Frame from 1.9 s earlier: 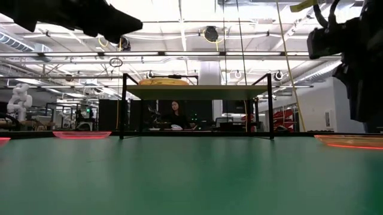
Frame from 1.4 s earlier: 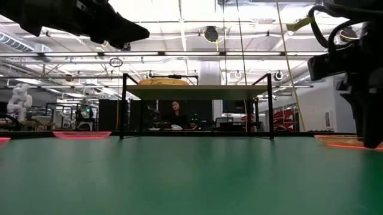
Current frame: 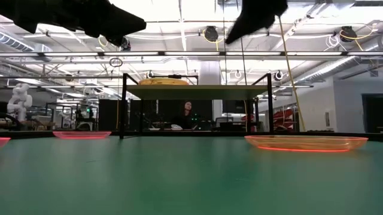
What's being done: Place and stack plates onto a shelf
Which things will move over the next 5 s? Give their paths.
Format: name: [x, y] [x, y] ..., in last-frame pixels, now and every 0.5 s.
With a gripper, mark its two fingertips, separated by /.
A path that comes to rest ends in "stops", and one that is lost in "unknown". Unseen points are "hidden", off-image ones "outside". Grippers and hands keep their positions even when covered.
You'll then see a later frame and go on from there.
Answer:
orange translucent plate: [306, 143] [306, 143] [303, 142] [299, 142] [285, 134] [236, 53] [226, 64] [225, 76] [224, 80] stops
robot's left gripper: [146, 24]/[144, 22] [146, 24]/[144, 22] [146, 24]/[144, 22] [146, 25]/[144, 23] [146, 25]/[144, 23] [146, 25]/[144, 23] [146, 25]/[144, 23] [146, 25]/[144, 23] [146, 26]/[144, 23] [146, 36]/[144, 34] [113, 92]/[113, 92]
robot's right gripper: [232, 47]/[232, 47] [318, 129]/[312, 132] [321, 135]/[312, 134] [325, 151]/[318, 148] [304, 139]/[303, 138] [225, 35]/[225, 35] [214, 59]/[214, 59] [217, 76]/[217, 76] [211, 74]/[212, 73] [208, 43]/[211, 42] outside

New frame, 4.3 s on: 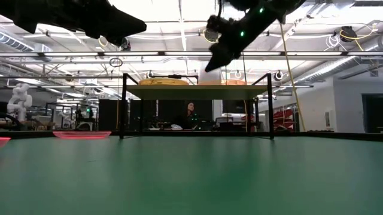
pink translucent plate: [82, 135] [82, 135] [82, 135] [82, 135] [82, 135] [82, 135] [82, 135] [83, 121] [122, 61] [183, 35] [219, 46]
robot's left gripper: [147, 26]/[144, 24] [121, 81]/[121, 80] [101, 106]/[102, 107] [89, 126]/[90, 128] [86, 131]/[87, 133] [87, 129]/[87, 133] [88, 136]/[89, 139] [85, 126]/[85, 126] [122, 51]/[122, 51] [183, 22]/[183, 22] [221, 41]/[221, 41]
robot's right gripper: [208, 68]/[211, 66] outside outside outside outside outside outside outside outside outside outside

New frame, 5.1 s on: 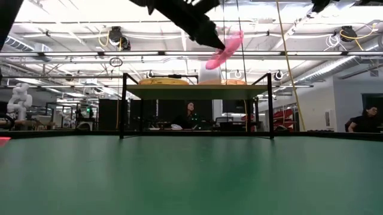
pink translucent plate: [225, 50] [222, 65] [222, 77] [223, 82] stops
robot's left gripper: [224, 46]/[224, 46] [220, 62]/[220, 62] [219, 63]/[219, 64] [217, 55]/[218, 56] outside outside [156, 9]/[156, 6] stops
robot's right gripper: outside outside outside outside outside outside/[290, 6] outside outside outside outside outside

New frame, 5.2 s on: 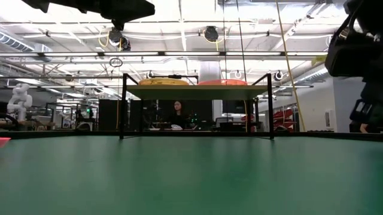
orange translucent plate: hidden hidden hidden hidden [238, 39] [221, 60] [219, 71] [222, 78] [223, 81] stops
robot's left gripper: [155, 10]/[155, 7] [155, 10]/[155, 7] [155, 10]/[155, 7] [155, 9]/[155, 6] outside outside outside outside [136, 1]/outside [92, 53]/[83, 49] [9, 112]/outside
robot's right gripper: outside outside outside outside [249, 45]/[249, 45] [235, 49]/[235, 49] [237, 68]/[237, 69] [231, 51]/[234, 55] [236, 2]/[234, 10] [243, 9]/[240, 16] [243, 8]/[240, 16]

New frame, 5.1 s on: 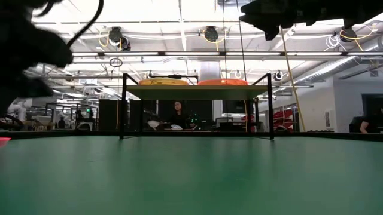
pink translucent plate: [2, 142] [2, 143] [18, 143] [160, 56] [212, 33] [222, 54] [223, 76] [223, 81] stops
robot's left gripper: outside outside [19, 137]/[19, 137] [159, 61]/[159, 60] [194, 28]/[195, 28] [206, 54]/[206, 54] [204, 63]/[205, 62] [198, 33]/[200, 31] outside [105, 4]/outside [101, 48]/[99, 44]
robot's right gripper: [243, 9]/[240, 16] [243, 9]/[240, 16] [243, 10]/[240, 17] outside outside outside outside outside outside [299, 11]/[296, 16] [295, 45]/[295, 45]

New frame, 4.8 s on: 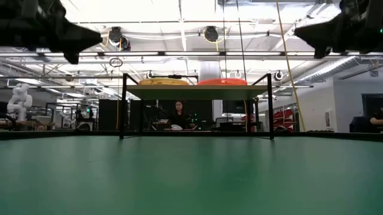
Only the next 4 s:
robot's left gripper: [102, 36]/[100, 32] [101, 50]/[99, 48] [100, 46]/[99, 46] stops
robot's right gripper: [297, 28]/[296, 29] [295, 49]/[295, 49] stops

